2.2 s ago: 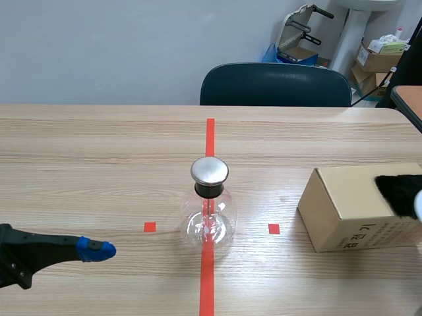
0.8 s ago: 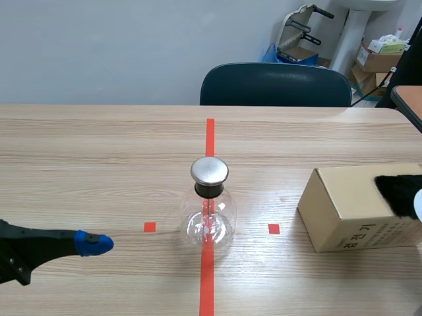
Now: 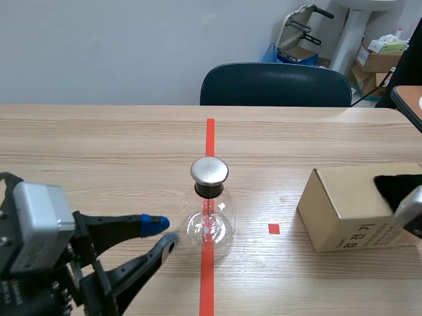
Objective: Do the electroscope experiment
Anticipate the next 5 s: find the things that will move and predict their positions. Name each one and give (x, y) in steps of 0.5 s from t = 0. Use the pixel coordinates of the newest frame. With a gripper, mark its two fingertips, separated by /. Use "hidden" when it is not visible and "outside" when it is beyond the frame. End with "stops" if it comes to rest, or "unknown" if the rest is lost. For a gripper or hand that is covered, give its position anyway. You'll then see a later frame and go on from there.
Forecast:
white round plastic paddle: (421, 103) (375, 107) (323, 108) (319, 121) (315, 134) stops
robot's left gripper: (167, 229)/(174, 238) (153, 216)/(153, 216) (171, 232)/(171, 232) (158, 217)/(158, 217) (170, 229)/(170, 229) (169, 229)/(169, 229) stops
robot's right gripper: outside (378, 144)/(379, 143) (330, 138)/(331, 137) (311, 156)/(312, 155) (318, 159)/(319, 158) stops

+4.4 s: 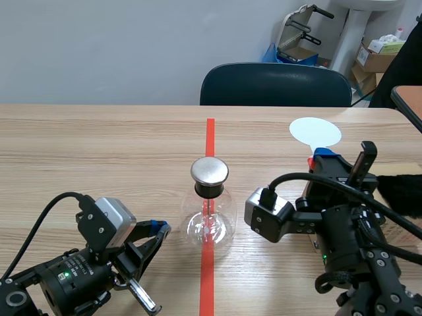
white round plastic paddle: (315, 134) (315, 134) (315, 134) (315, 135) (299, 138) (261, 145) (226, 156) (212, 165) (219, 161) (278, 145) (288, 139)
robot's right gripper: (318, 159)/(319, 158) (318, 159)/(319, 158) (318, 159)/(319, 158) (318, 159)/(319, 158) (315, 163)/(316, 162) (268, 169)/(268, 168) (244, 178)/(244, 178) (233, 191)/(233, 191) (234, 191)/(234, 190) (291, 168)/(292, 167) (321, 164)/(322, 163)

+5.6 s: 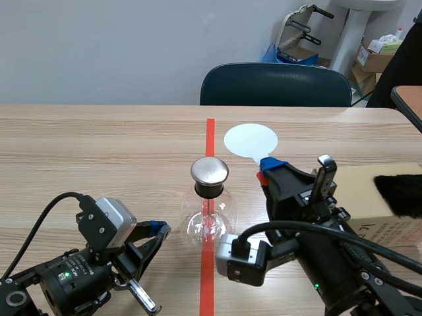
white round plastic paddle: (251, 142) (222, 161) (232, 160) (274, 150) (315, 140) (324, 138) stops
robot's right gripper: (265, 171)/(265, 170) (239, 189)/(239, 188) (236, 191)/(236, 190) (260, 179)/(260, 178) (323, 165)/(324, 164) (327, 165)/(327, 164) stops

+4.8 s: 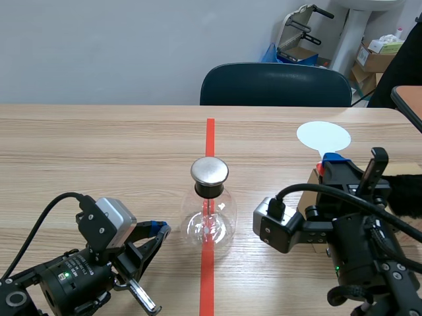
white round plastic paddle: (324, 138) (321, 138) (264, 145) (215, 163) (210, 166) stops
robot's right gripper: (327, 165)/(327, 164) (324, 165)/(324, 164) (274, 174)/(274, 173) (235, 191)/(235, 190) (231, 193)/(231, 192) stops

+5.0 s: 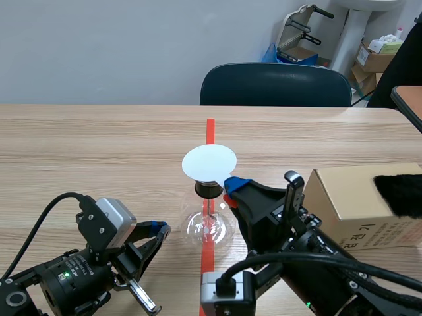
white round plastic paddle: (210, 165) (216, 162) (236, 155) (305, 137) (321, 136) (262, 144) (220, 158) (213, 161) (270, 142) (328, 134) (316, 134)
robot's right gripper: (231, 192)/(231, 191) (231, 192)/(231, 191) (251, 181)/(251, 180) (315, 164)/(315, 163) (332, 163)/(332, 162) (273, 170)/(274, 169) (236, 187)/(236, 187) (232, 189)/(232, 189) (277, 169)/(277, 168) (336, 161)/(336, 160) (321, 162)/(322, 161)

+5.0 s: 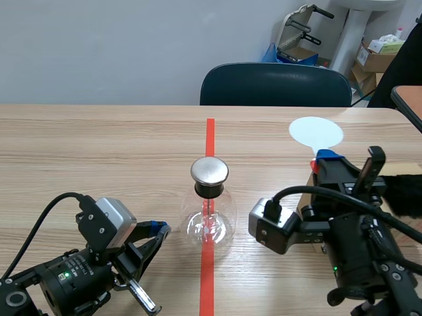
white round plastic paddle: (316, 134) (238, 149) (215, 155) (209, 159) (266, 142) (324, 130) (330, 130) (330, 130) (330, 130) (331, 128) (331, 123)
robot's right gripper: (321, 162)/(322, 161) (255, 177)/(255, 177) (236, 184)/(236, 183) (230, 189)/(230, 188) (280, 166)/(280, 165) (333, 159)/(334, 158) (333, 159)/(333, 158) (333, 158)/(333, 158) (333, 158)/(333, 158) (332, 158)/(332, 158) (330, 156)/(330, 155)

